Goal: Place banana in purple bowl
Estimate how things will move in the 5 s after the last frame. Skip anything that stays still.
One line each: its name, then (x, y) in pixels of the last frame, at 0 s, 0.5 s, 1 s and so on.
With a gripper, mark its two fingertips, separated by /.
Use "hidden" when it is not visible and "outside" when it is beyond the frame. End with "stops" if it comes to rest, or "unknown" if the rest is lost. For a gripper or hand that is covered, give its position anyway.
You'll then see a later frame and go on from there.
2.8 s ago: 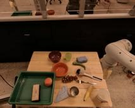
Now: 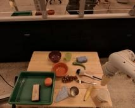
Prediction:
white paper cup: (103, 96) (103, 96) (103, 96) (103, 96) (103, 96) (103, 96) (104, 96) (104, 96) (105, 96) (106, 96) (106, 96)
robot's right gripper: (104, 84)/(104, 69) (105, 86)/(105, 71) (103, 89)/(104, 73) (103, 93)/(104, 77) (102, 91)/(101, 75) (99, 92)/(97, 75) (95, 95)/(91, 78) (93, 98)/(87, 81) (93, 99)/(86, 83) (94, 100)/(88, 84) (94, 100)/(89, 84)

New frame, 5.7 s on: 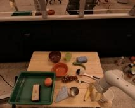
yellow banana: (88, 93) (87, 94) (87, 94) (87, 94) (87, 94) (87, 92) (88, 91) (90, 88) (93, 84) (92, 82) (90, 79)
white paper cup: (107, 96) (108, 97) (104, 96) stops
robot's right gripper: (95, 101)/(90, 85) (96, 100)/(91, 87) (95, 101)/(89, 85) (90, 99)/(83, 84) (90, 101)/(84, 85) (88, 99)/(84, 90) (87, 94)/(87, 93) (90, 91)/(89, 90) (93, 87)/(92, 86) (94, 84)/(93, 83) (93, 82)/(92, 81)

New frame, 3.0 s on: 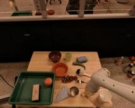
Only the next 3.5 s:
yellow banana: (88, 91) (90, 88) (93, 84) (92, 82) (90, 79) (88, 76) (87, 74) (85, 71)
robot's right gripper: (87, 94)/(87, 93) (90, 91)/(89, 90) (93, 87)/(92, 86) (94, 84)/(93, 83) (93, 82)/(92, 81) (89, 78)/(89, 77) (87, 75)/(87, 74) (85, 72)/(84, 71)

